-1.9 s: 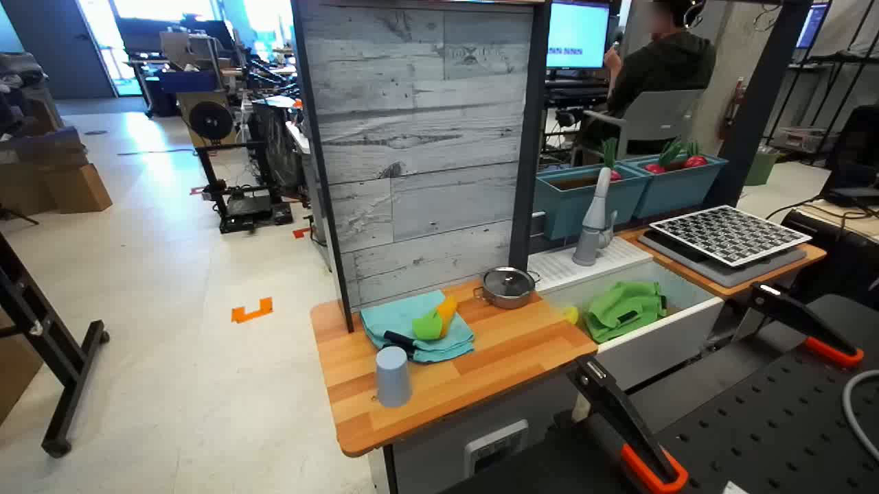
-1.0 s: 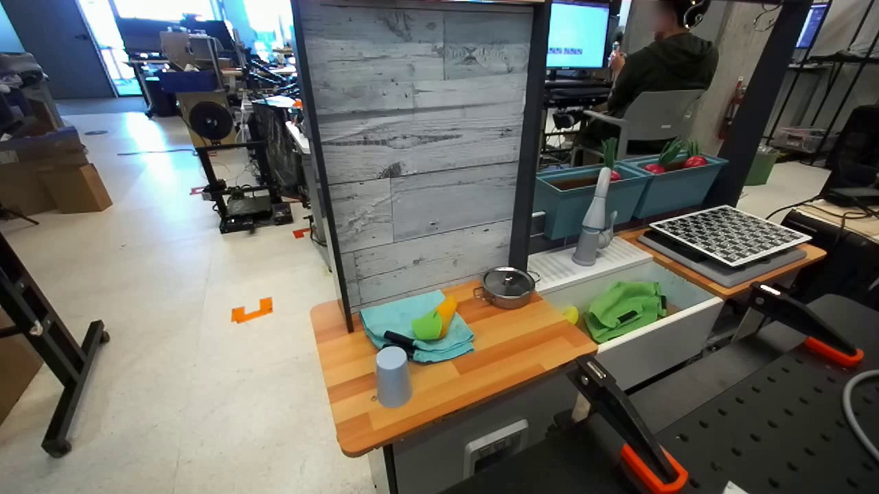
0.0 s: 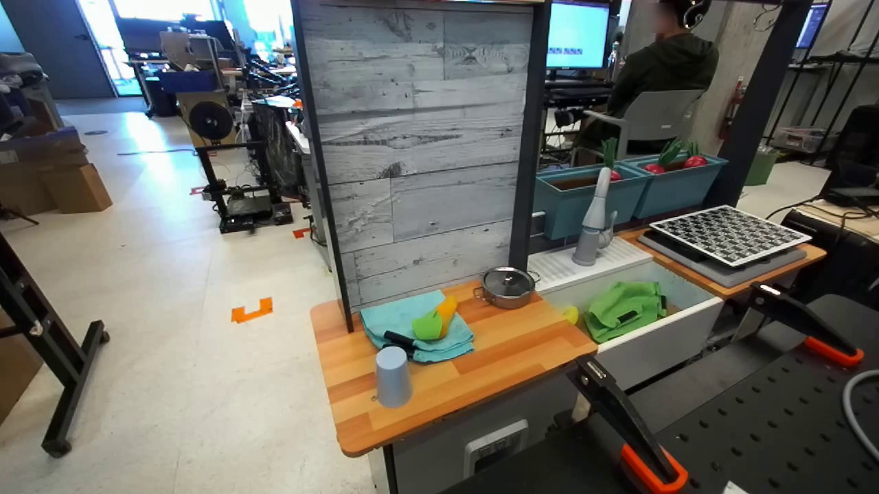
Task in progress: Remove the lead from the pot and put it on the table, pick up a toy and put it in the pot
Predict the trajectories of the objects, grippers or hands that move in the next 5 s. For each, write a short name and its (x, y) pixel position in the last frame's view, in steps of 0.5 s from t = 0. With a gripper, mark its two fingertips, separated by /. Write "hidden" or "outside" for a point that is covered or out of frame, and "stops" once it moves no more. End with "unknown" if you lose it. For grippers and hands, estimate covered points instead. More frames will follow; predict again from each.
gripper: outside outside (650, 136)/(588, 137) (597, 207)/(539, 207) (586, 243)/(532, 241) (568, 263)/(516, 259) (552, 274)/(503, 269) (540, 281)/(493, 276) (528, 287)/(498, 284) (515, 287)/(508, 286) (512, 287)/(511, 287)

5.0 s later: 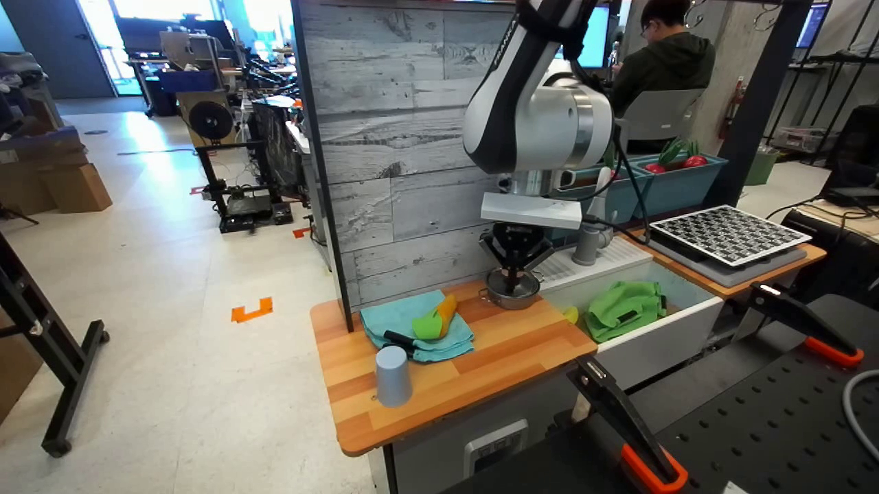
steel pot lid: (512, 283) (508, 281) (508, 281) (509, 281) (516, 283) (518, 283) (517, 273) (522, 294) (526, 311) (529, 319) (531, 327)
gripper: (512, 287)/(511, 287) (528, 285)/(500, 282) (541, 279)/(493, 275) (539, 280)/(498, 276) (527, 282)/(513, 281) (525, 281)/(515, 280) (520, 267)/(509, 266) (526, 287)/(514, 287) (540, 324)/(528, 326) (543, 340)/(532, 343) (537, 327)/(526, 330)

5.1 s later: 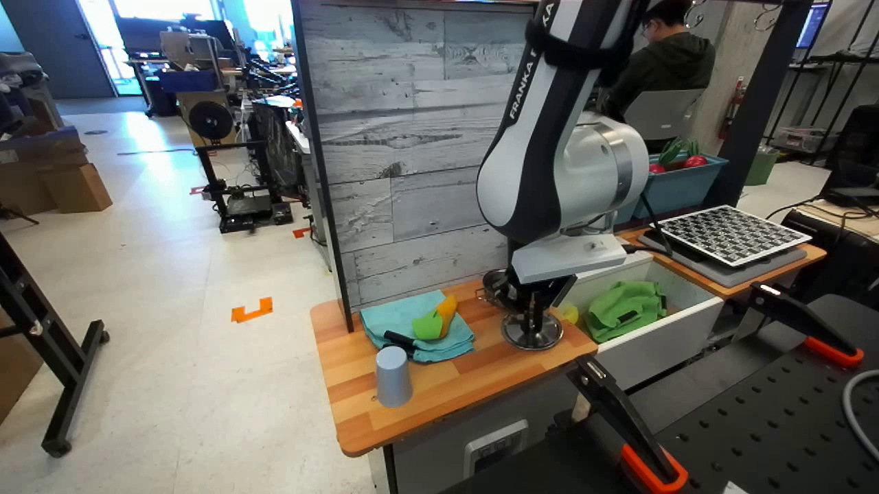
plush carrot toy: (437, 318) (437, 318) (437, 318) (437, 318) (436, 319) (436, 319) (436, 320) (437, 320) (442, 322) (443, 324) (457, 309)
gripper: (536, 325)/(526, 327) (544, 321)/(519, 329) (547, 312)/(498, 327) (527, 272)/(473, 276) (512, 267)/(458, 264) (496, 292)/(442, 290) (484, 311)/(430, 311) (469, 316)/(430, 317) (450, 317)/(440, 317) (446, 321)/(441, 321) (463, 305)/(458, 305)

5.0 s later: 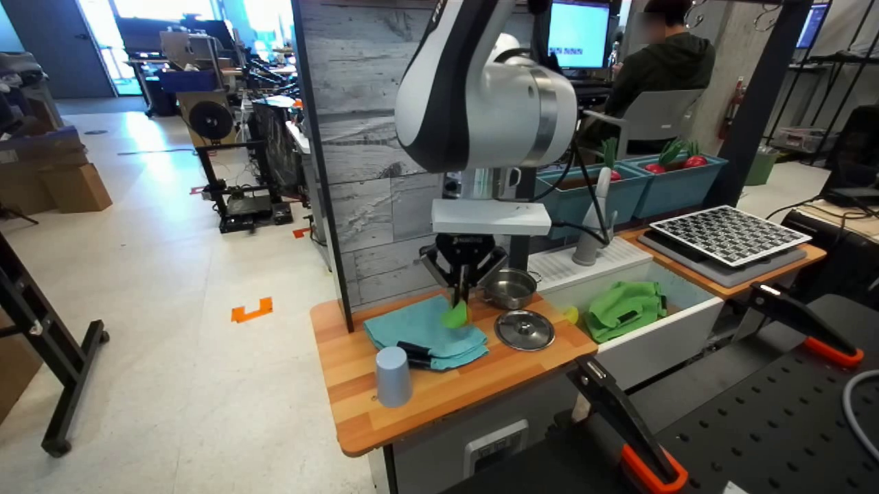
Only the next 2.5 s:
plush carrot toy: (457, 309) (492, 278) (508, 267) (510, 274) (510, 282) (509, 283)
gripper: (463, 305)/(458, 305) (497, 274)/(492, 274) (516, 263)/(511, 262) (515, 272)/(510, 272) (516, 285)/(508, 284) (528, 284)/(493, 280)

